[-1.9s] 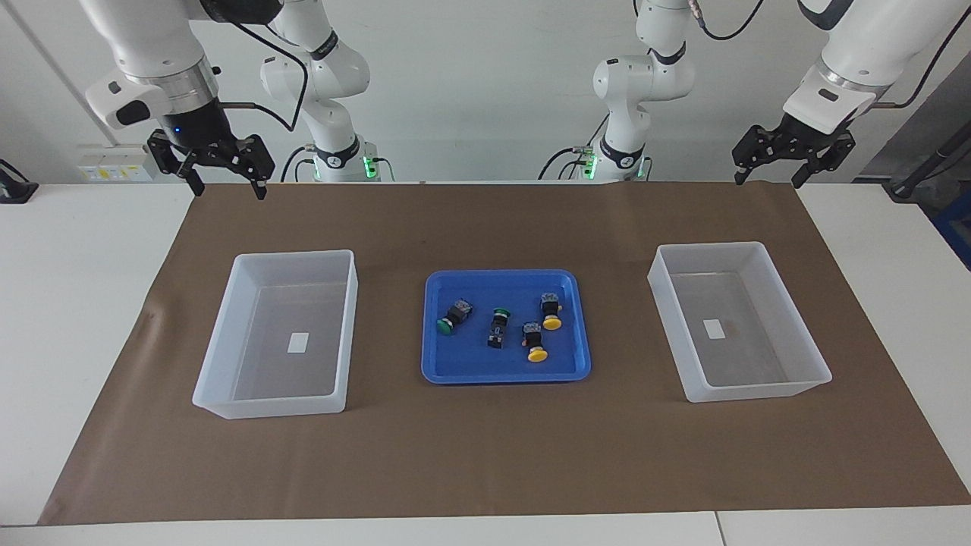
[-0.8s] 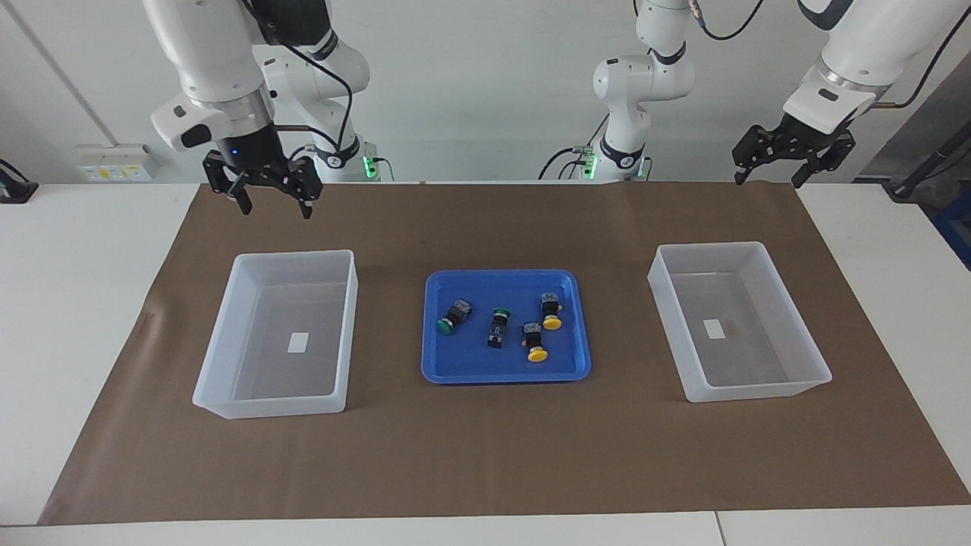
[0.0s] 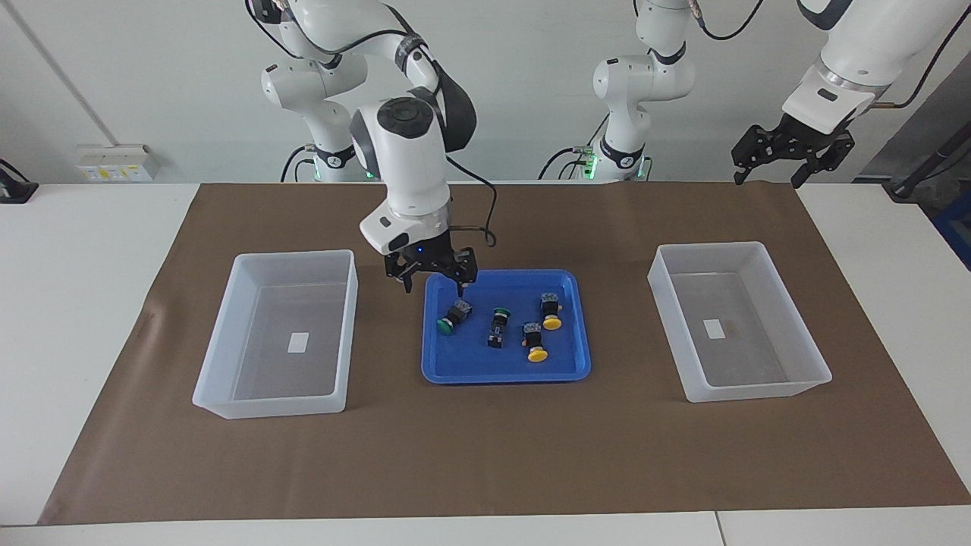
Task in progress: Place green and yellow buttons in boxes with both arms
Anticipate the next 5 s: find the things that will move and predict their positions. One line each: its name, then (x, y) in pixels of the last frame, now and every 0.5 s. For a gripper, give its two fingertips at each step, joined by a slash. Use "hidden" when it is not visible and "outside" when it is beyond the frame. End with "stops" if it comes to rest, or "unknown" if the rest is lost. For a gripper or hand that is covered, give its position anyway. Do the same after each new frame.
green push button: (498, 328) (498, 328) (498, 328) (498, 328) (463, 323) (353, 317) (282, 330) (279, 345) (289, 343) stops
yellow push button: (551, 311) (551, 311) (551, 311) (551, 311) (551, 311) (551, 311) (551, 311) (552, 311) (555, 310) (605, 315) (693, 330)
robot's left gripper: (741, 180)/(795, 182) (738, 185)/(792, 187) (729, 196)/(783, 199) (697, 213)/(750, 218) (631, 254)/(677, 256) (566, 285)/(608, 286) (540, 297)/(580, 298) (535, 305)/(567, 304) (544, 306)/(560, 305) (587, 303)/(605, 300) (684, 324)/(702, 320)
robot's right gripper: (432, 297)/(478, 302) (468, 316)/(509, 321) (481, 324)/(518, 328) (489, 330)/(504, 332) (447, 323)/(463, 326) (287, 310)/(307, 311) (264, 340)/(281, 341) (273, 347)/(292, 348) (272, 323)/(318, 329) (359, 305)/(400, 320) (428, 306)/(463, 324)

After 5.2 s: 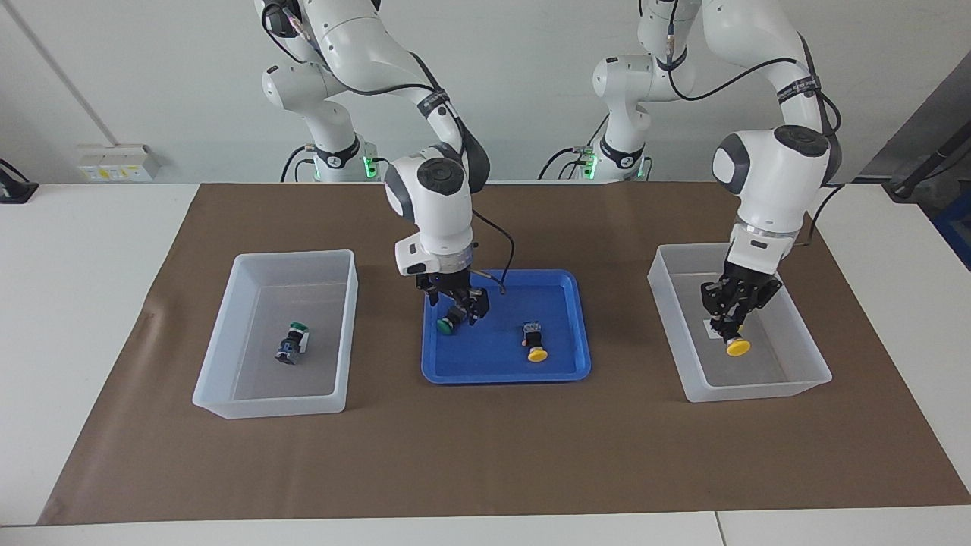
green push button: (454, 317) (454, 317) (455, 317) (445, 317) (383, 314) (340, 321) (307, 328) (310, 332) (321, 333) stops
yellow push button: (733, 337) (758, 343) (750, 356) (742, 369) stops
yellow push button: (534, 343) (534, 343) (534, 343) (534, 343) (534, 343) (534, 343) (534, 343) (534, 343) (537, 342) (587, 336) (686, 329)
robot's left gripper: (716, 327)/(735, 324) (748, 332)/(766, 330) (737, 354)/(755, 353) (731, 362)/(761, 359) (739, 348)/(787, 345) (610, 335)/(656, 335) (528, 323)/(570, 323) (519, 336)/(559, 334) (524, 337)/(542, 336) (583, 318)/(601, 315) (675, 318)/(694, 315)
robot's right gripper: (436, 305)/(471, 322) (447, 304)/(482, 319) (454, 312)/(474, 321) (458, 311)/(474, 319) (372, 305)/(391, 311) (302, 318)/(323, 318) (304, 321)/(324, 318) (308, 322)/(329, 319) (289, 318)/(335, 316) (260, 287)/(312, 289) (216, 238)/(268, 243)

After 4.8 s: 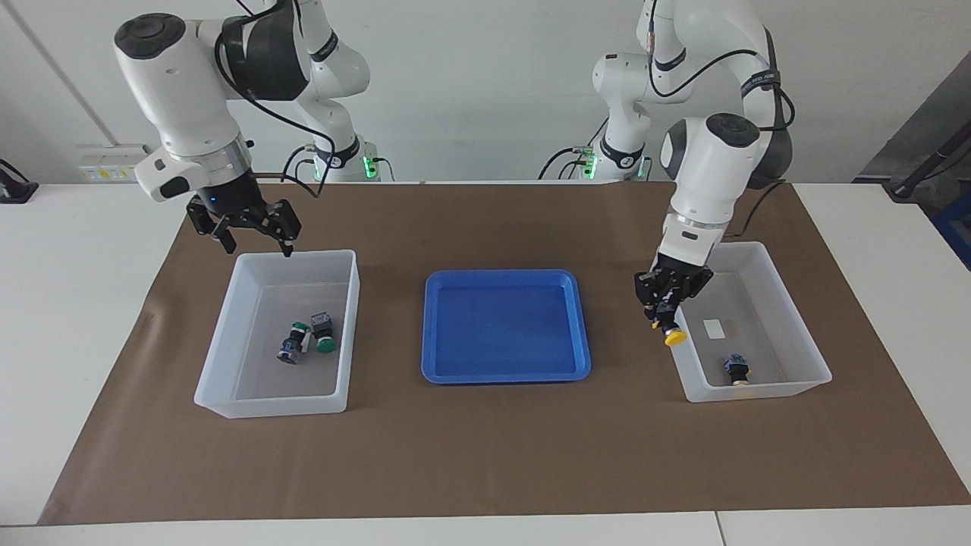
yellow push button: (669, 326) (722, 334) (737, 351) (726, 365) (718, 369) stops
robot's left gripper: (652, 316)/(671, 313) (713, 324)/(732, 321) (722, 341)/(740, 338) (710, 357)/(728, 354) (704, 358)/(739, 351) (710, 345)/(754, 341) (697, 288)/(744, 287) (719, 228)/(772, 228) (731, 212)/(786, 212) (726, 198)/(779, 198) (727, 198)/(780, 198)
robot's right gripper: (232, 248)/(284, 252) (203, 218)/(256, 224) (190, 199)/(245, 206) stops

